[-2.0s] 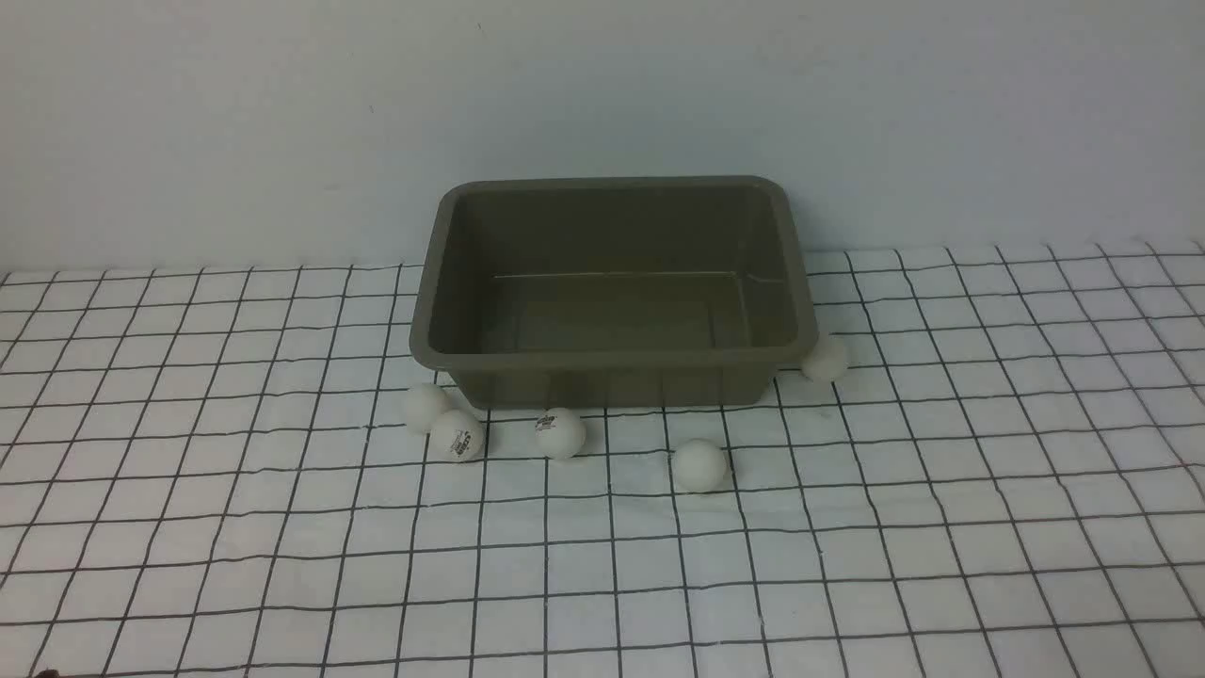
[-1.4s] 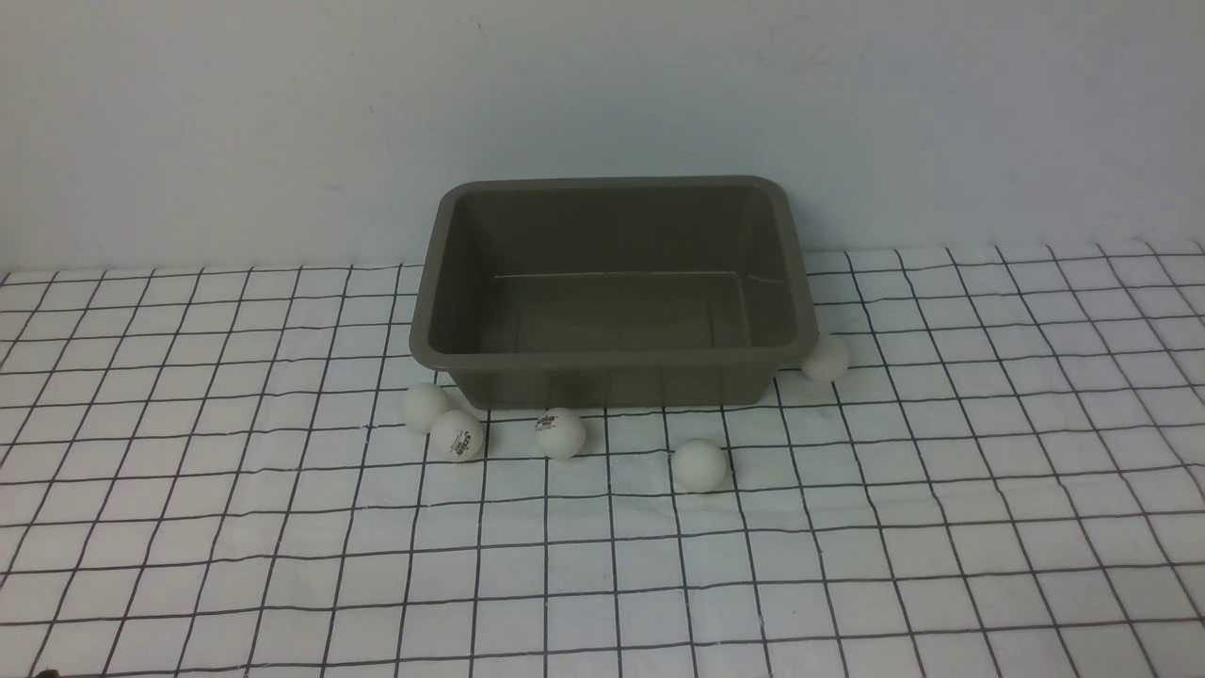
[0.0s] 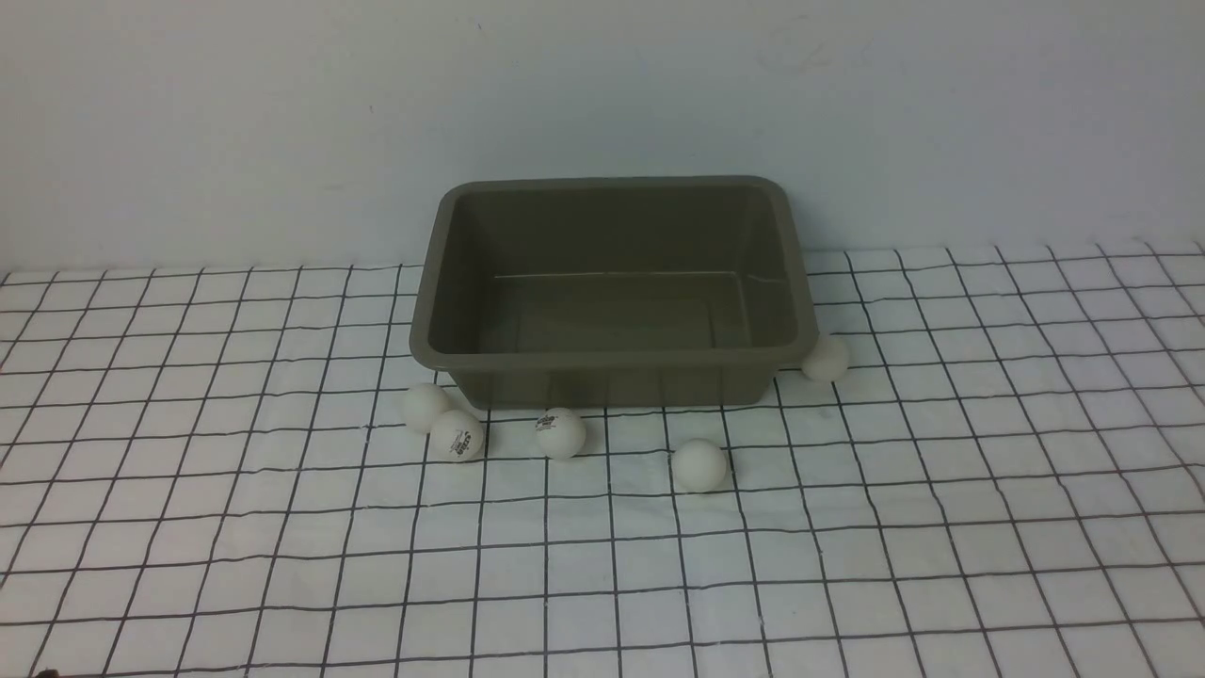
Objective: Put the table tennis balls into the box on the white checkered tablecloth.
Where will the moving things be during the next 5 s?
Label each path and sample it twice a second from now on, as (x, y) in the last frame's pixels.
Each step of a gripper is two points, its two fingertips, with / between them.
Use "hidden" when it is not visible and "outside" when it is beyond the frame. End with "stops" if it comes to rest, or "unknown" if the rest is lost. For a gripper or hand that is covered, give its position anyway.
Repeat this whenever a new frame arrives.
robot's right gripper: outside outside outside (1094, 442)/(1164, 399) (997, 435)/(1048, 392) (793, 427)/(834, 390) (699, 446)/(739, 414) (696, 473)/(735, 440) (688, 473)/(727, 440) (680, 476)/(714, 447) (689, 470)/(717, 442)

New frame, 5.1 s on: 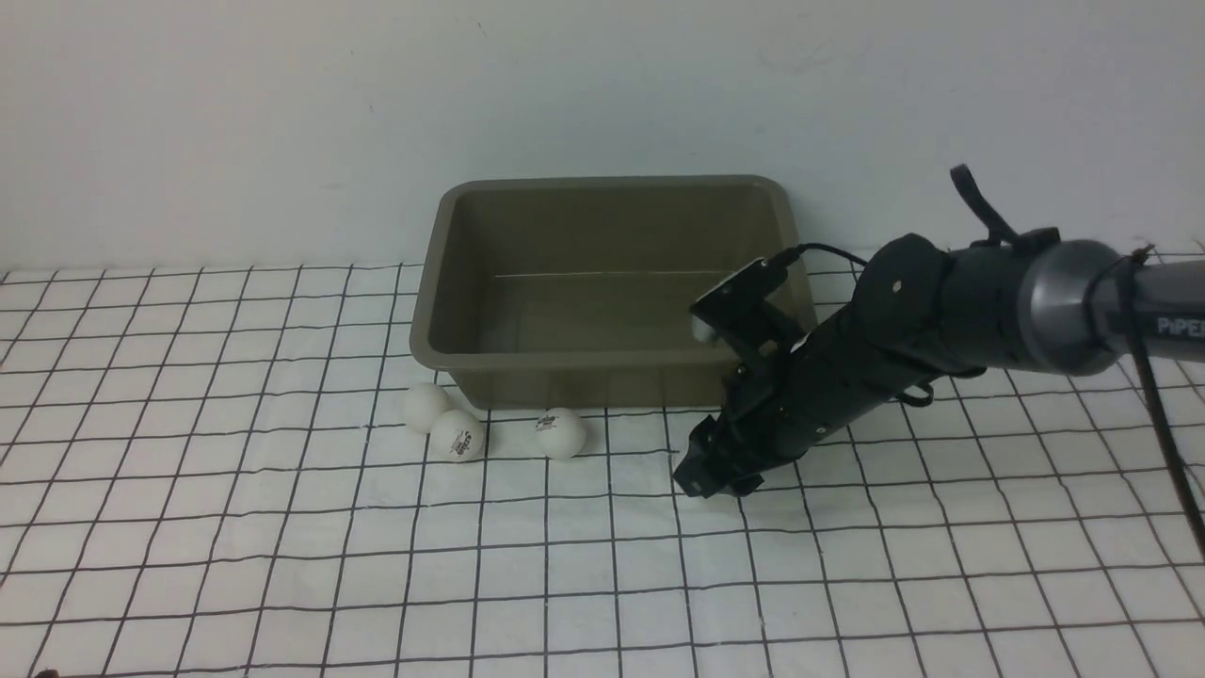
white table tennis ball: hidden (702, 290) (665, 250) hidden hidden hidden (663, 363) stops
white table tennis ball: hidden (825, 358) (825, 358) (825, 358) (825, 358) (825, 358) (825, 358) hidden hidden (795, 241) (716, 279)
robot's right gripper: (692, 452)/(719, 422) (687, 276)/(720, 242) (654, 261)/(685, 236) (767, 149)/(820, 106) (934, 146)/(970, 93) (893, 257)/(922, 219) (828, 353)/(855, 324) (813, 356)/(834, 332) (912, 236)/(935, 208) (702, 272)/(721, 237) (863, 208)/(893, 164)

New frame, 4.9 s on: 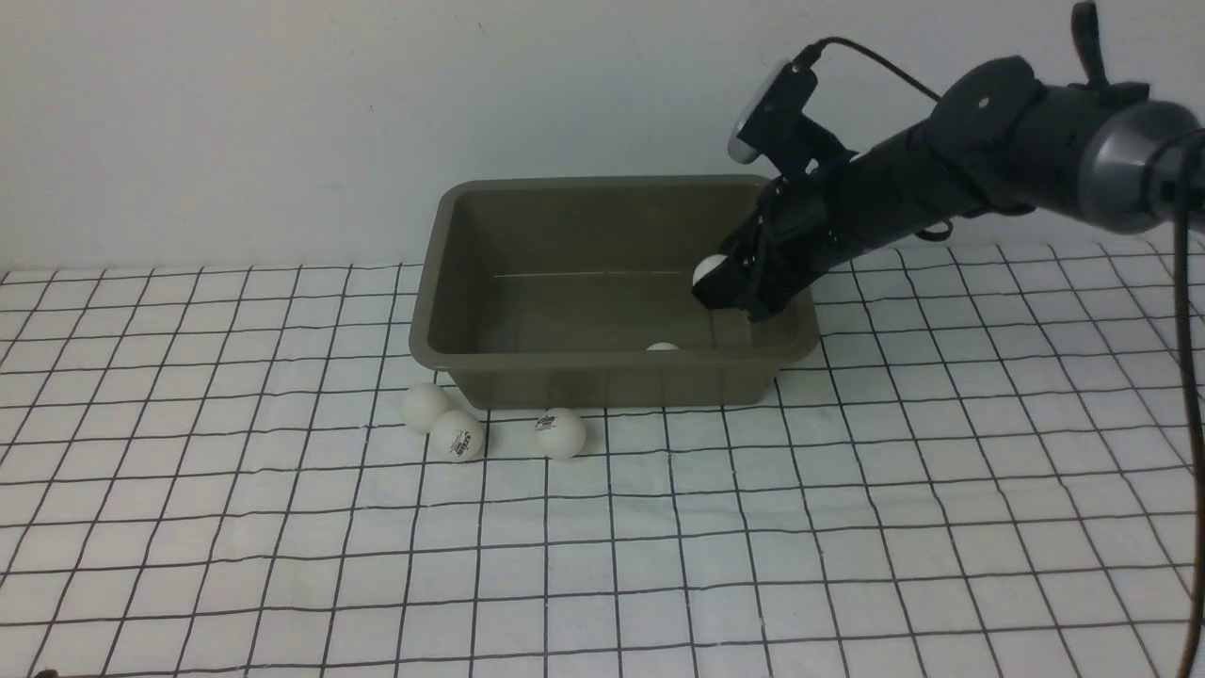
white table tennis ball: hidden hidden hidden hidden hidden hidden hidden hidden hidden (834, 269) (772, 243)
robot's right gripper: (770, 246)/(798, 198) (894, 275)/(909, 238) (801, 335)/(814, 300) (788, 337)/(803, 303) (821, 292)/(821, 292) (812, 297)/(831, 263) (797, 318)/(814, 283) (767, 320)/(784, 284) (837, 279)/(856, 248) (703, 250)/(715, 219) (708, 279)/(734, 226)

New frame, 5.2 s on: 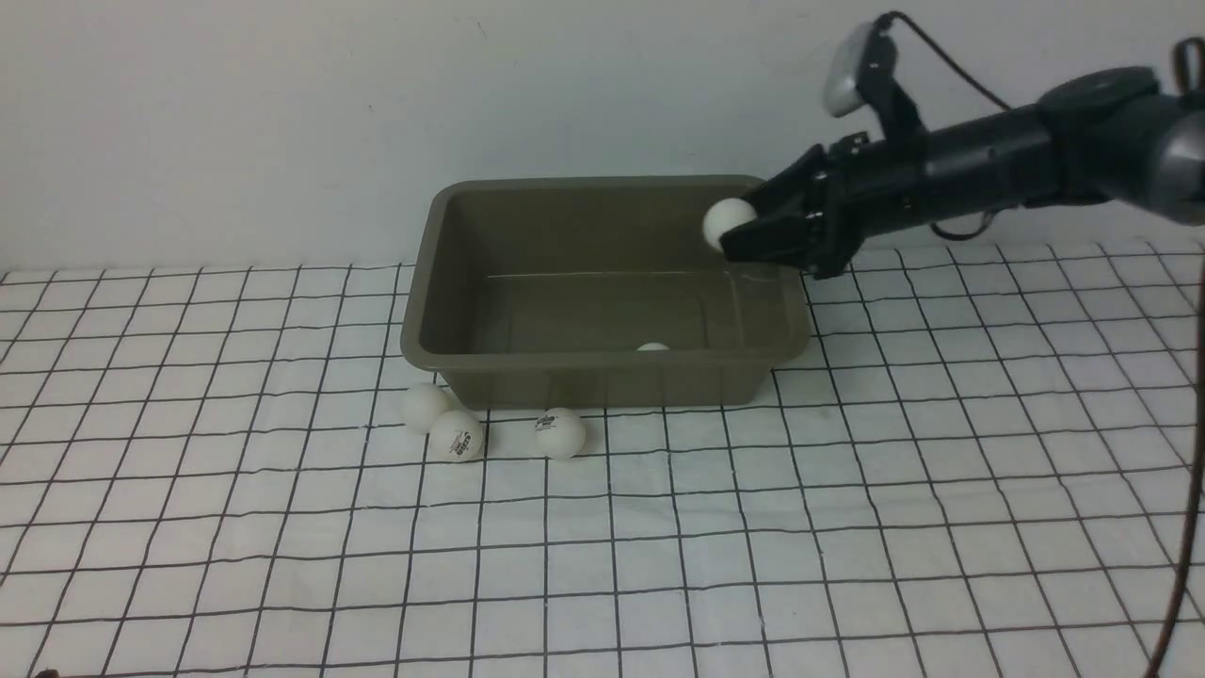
white table tennis ball: (730, 226) (699, 326) (702, 313) stops
robot's right gripper: (755, 202)/(787, 145) outside outside outside outside outside outside outside outside outside outside

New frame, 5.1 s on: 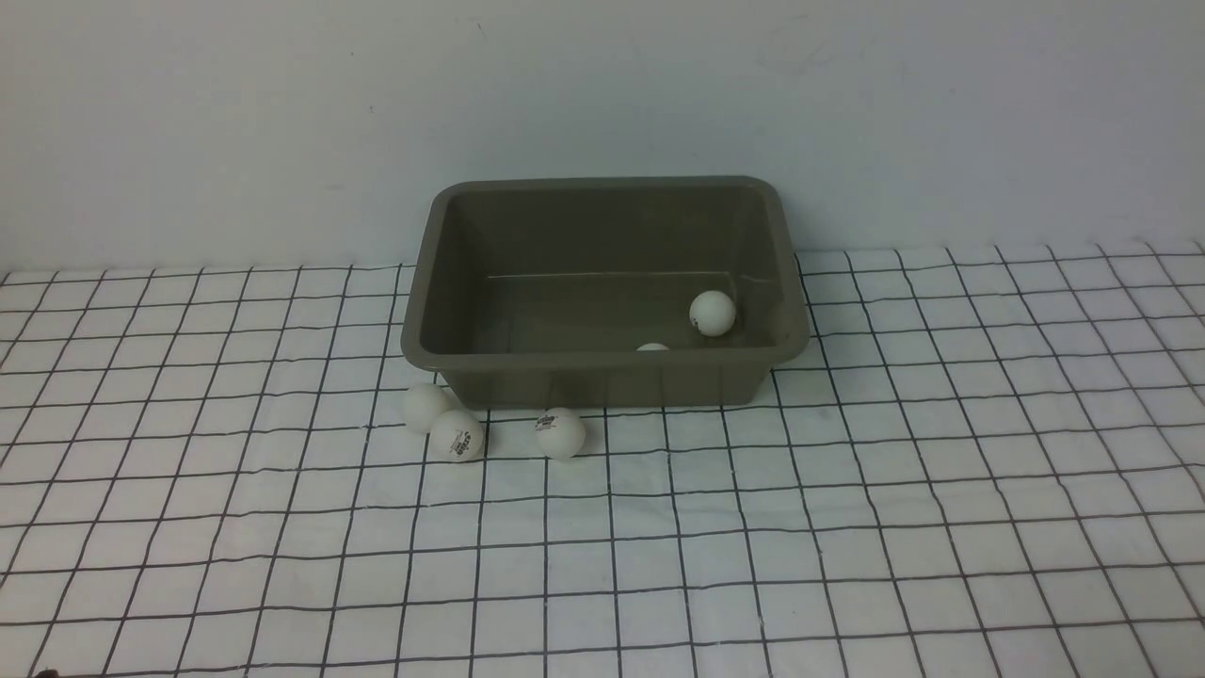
robot's left gripper: outside outside (49, 637)/(79, 617) (100, 642)/(134, 629) (62, 448)/(119, 463) (171, 354)/(216, 374) (233, 325)/(270, 346) (298, 329)/(350, 347) (289, 349)/(332, 355) (350, 363)/(377, 393) (370, 349)/(397, 374)

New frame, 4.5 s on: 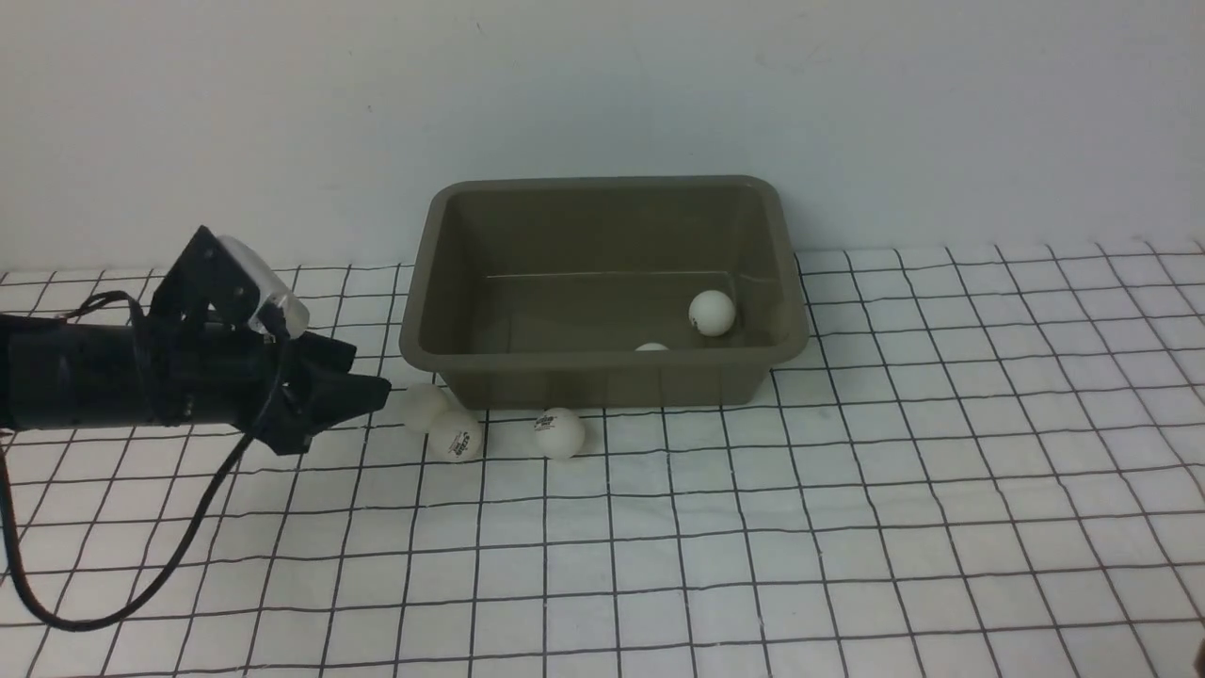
white table tennis ball: (427, 409) (427, 409) (427, 409) (427, 409) (402, 375) (386, 334) (434, 298) (504, 311) (588, 355) (604, 363) (604, 363)
robot's left gripper: (350, 363)/(377, 393) (370, 349)/(397, 374) (373, 377)/(397, 402) (410, 382)/(434, 409) (410, 383)/(429, 405) (315, 296)/(339, 322) (434, 248)/(455, 276) (413, 251)/(458, 290) (348, 333)/(383, 360) (341, 420)/(388, 441) (411, 460)/(447, 487)

